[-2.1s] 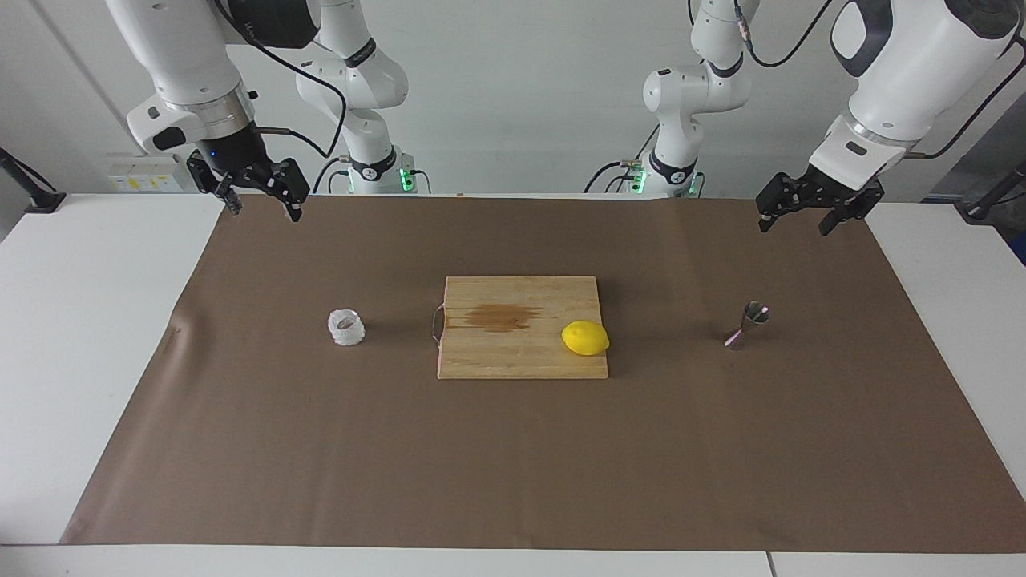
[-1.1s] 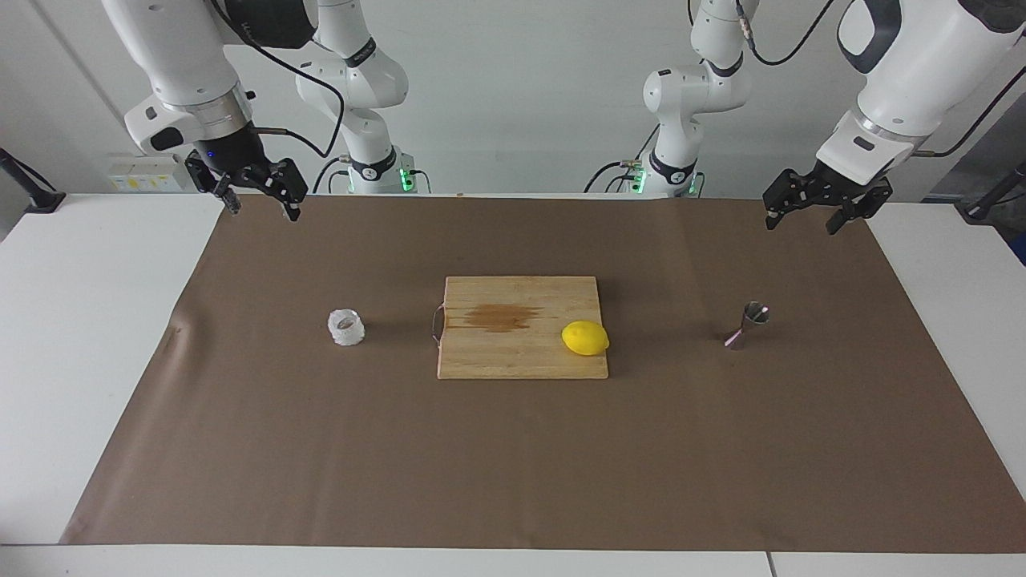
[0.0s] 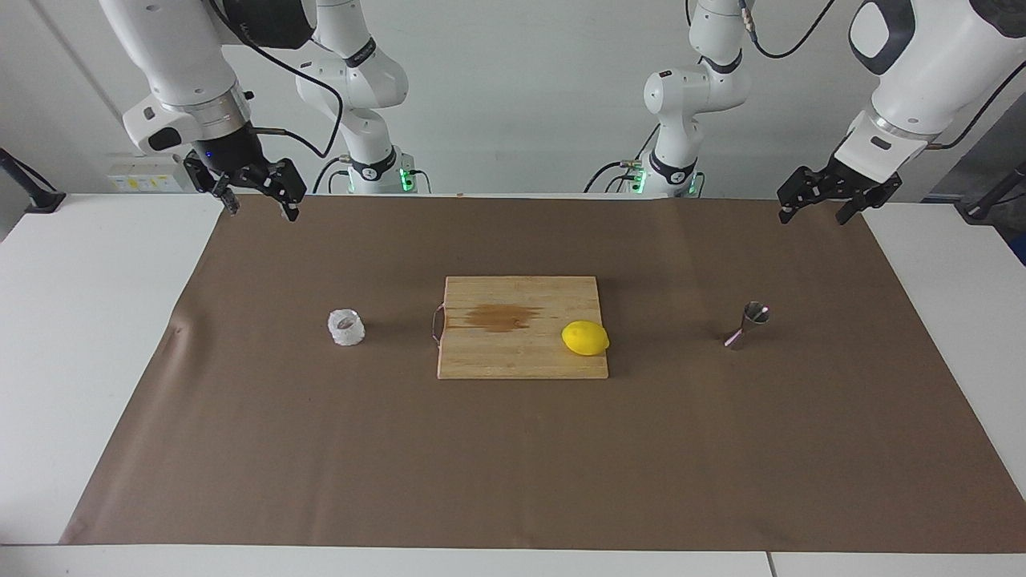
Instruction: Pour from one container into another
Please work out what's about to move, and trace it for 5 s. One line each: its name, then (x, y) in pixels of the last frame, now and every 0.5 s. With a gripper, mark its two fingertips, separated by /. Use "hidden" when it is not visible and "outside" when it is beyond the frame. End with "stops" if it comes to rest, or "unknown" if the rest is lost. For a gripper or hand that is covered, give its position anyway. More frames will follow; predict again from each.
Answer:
robot's left gripper: (789, 217)/(842, 217) (795, 246)/(836, 234) (798, 279)/(823, 259) (801, 313)/(802, 283) (790, 338)/(782, 303) (775, 342)/(765, 306) (767, 341)/(758, 306) (762, 341)/(752, 305) stops

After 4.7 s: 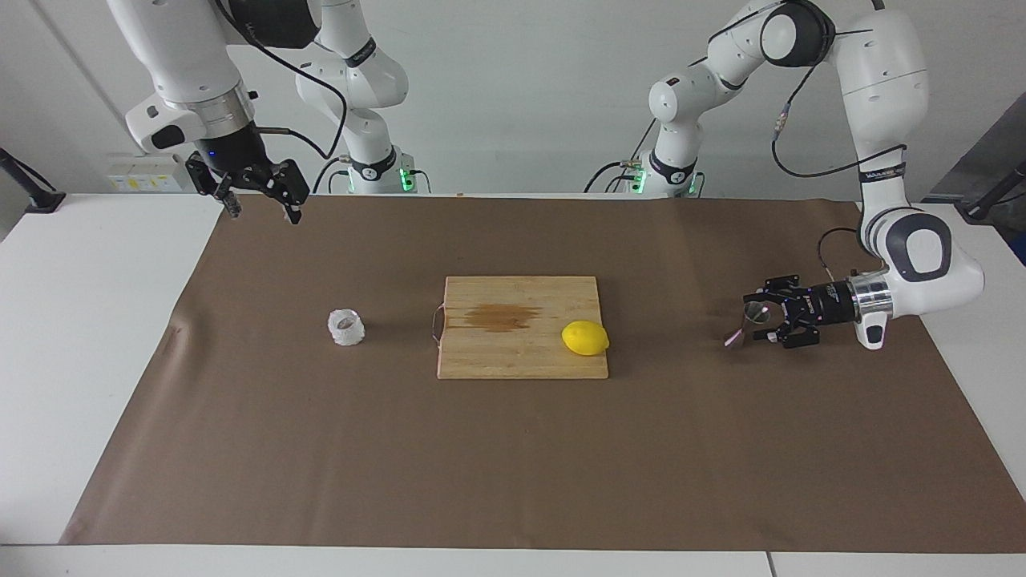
metal jigger: (747, 325) (747, 325) (747, 325) (747, 325) (744, 324) (725, 314) (638, 302) (554, 291) (510, 287) (511, 296) (512, 303)
robot's left gripper: (758, 336)/(748, 304) (755, 333)/(747, 306) (751, 330)/(746, 310) (750, 329)/(745, 311) (750, 329)/(744, 311) (734, 320)/(728, 300) (653, 305)/(649, 282) (547, 297)/(541, 274) (504, 292)/(494, 272) (510, 305)/(498, 287) (511, 314)/(500, 296)

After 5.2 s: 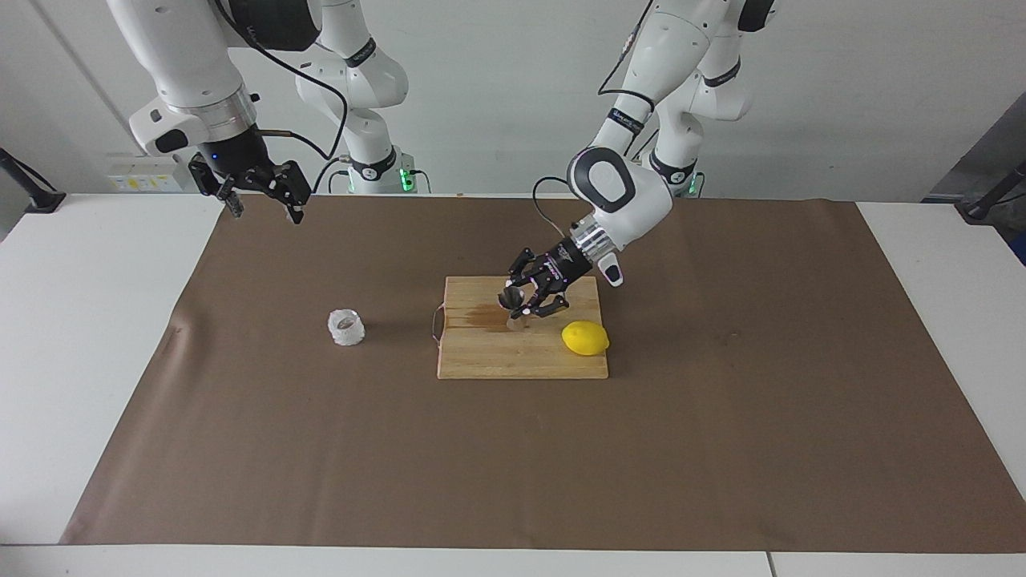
robot's left gripper: (512, 319)/(501, 301) (510, 319)/(499, 302) (511, 320)/(501, 303) (527, 328)/(503, 294) (526, 327)/(501, 291) (514, 316)/(491, 281) (518, 310)/(495, 275) (541, 316)/(517, 281) (542, 308)/(534, 268) (567, 320)/(570, 278) (631, 321)/(642, 281)
robot's right gripper: (241, 212)/(297, 218) (243, 213)/(298, 219) (246, 213)/(301, 219) (247, 213)/(302, 219) (248, 214)/(304, 219) (253, 220)/(311, 219) (263, 232)/(319, 214) (283, 253)/(321, 219) (321, 282)/(339, 243) (320, 322)/(326, 285) (330, 337)/(333, 300)

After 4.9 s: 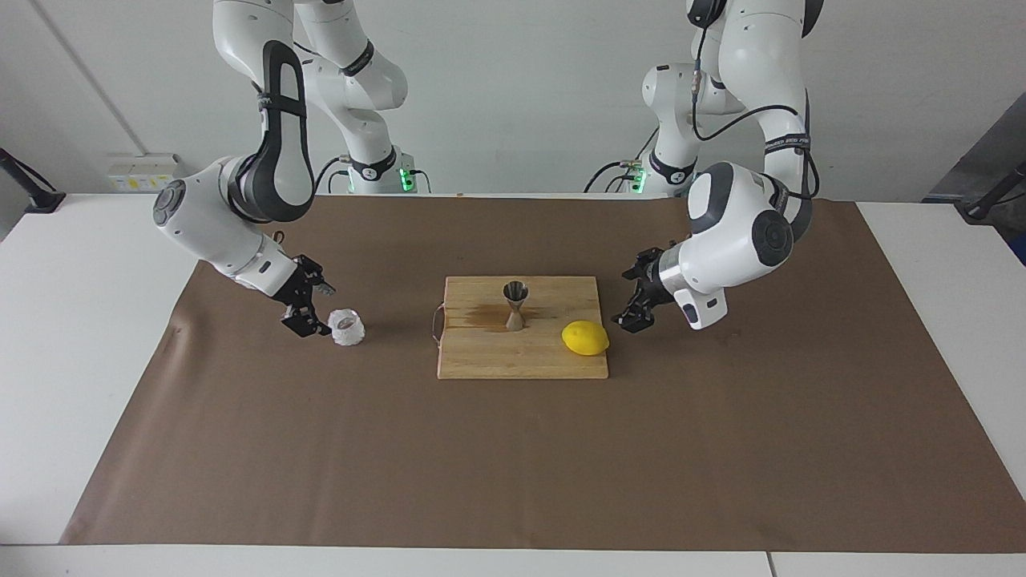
small clear cup: (346, 327) (346, 327) (346, 327) (346, 327) (348, 324) (352, 324) (372, 319) (406, 312) (433, 304) (465, 293) (480, 286)
robot's left gripper: (615, 321)/(624, 281) (667, 310)/(688, 274) (716, 293)/(746, 266) (739, 277)/(786, 266) (750, 262)/(800, 255) (771, 245)/(824, 243) (759, 238)/(811, 236) (771, 228)/(825, 226) (778, 209)/(833, 207) (772, 214)/(828, 217) (787, 216)/(845, 219)
robot's right gripper: (329, 332)/(332, 295) (333, 343)/(336, 307) (343, 347)/(345, 311) (348, 345)/(350, 310) (352, 339)/(353, 320) (354, 340)/(356, 321) (377, 337)/(380, 316) (407, 330)/(410, 309) (439, 321)/(441, 300) (469, 310)/(470, 289) (478, 306)/(478, 286)

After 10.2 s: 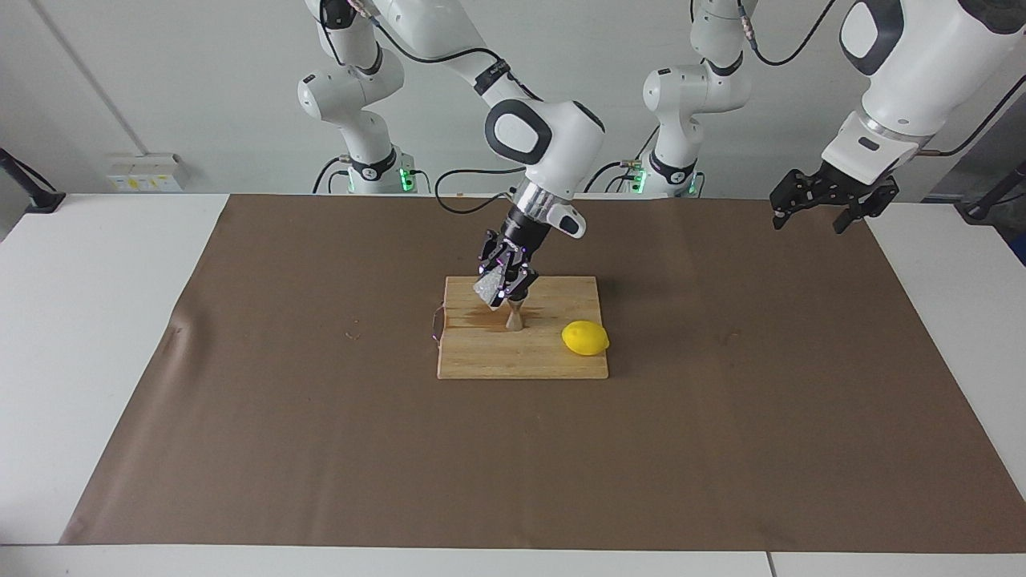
small clear cup: (494, 285) (495, 281) (489, 283) (470, 286) (447, 293) (412, 304) (378, 310) (361, 317) stops
robot's right gripper: (494, 305)/(482, 289) (496, 299)/(485, 283) (492, 301)/(484, 284) (482, 302)/(478, 284) (442, 312)/(441, 291) (404, 325)/(404, 305) (368, 327)/(369, 307) (362, 337)/(362, 317) (356, 340)/(357, 310) (316, 332)/(327, 294) (317, 318)/(348, 282)

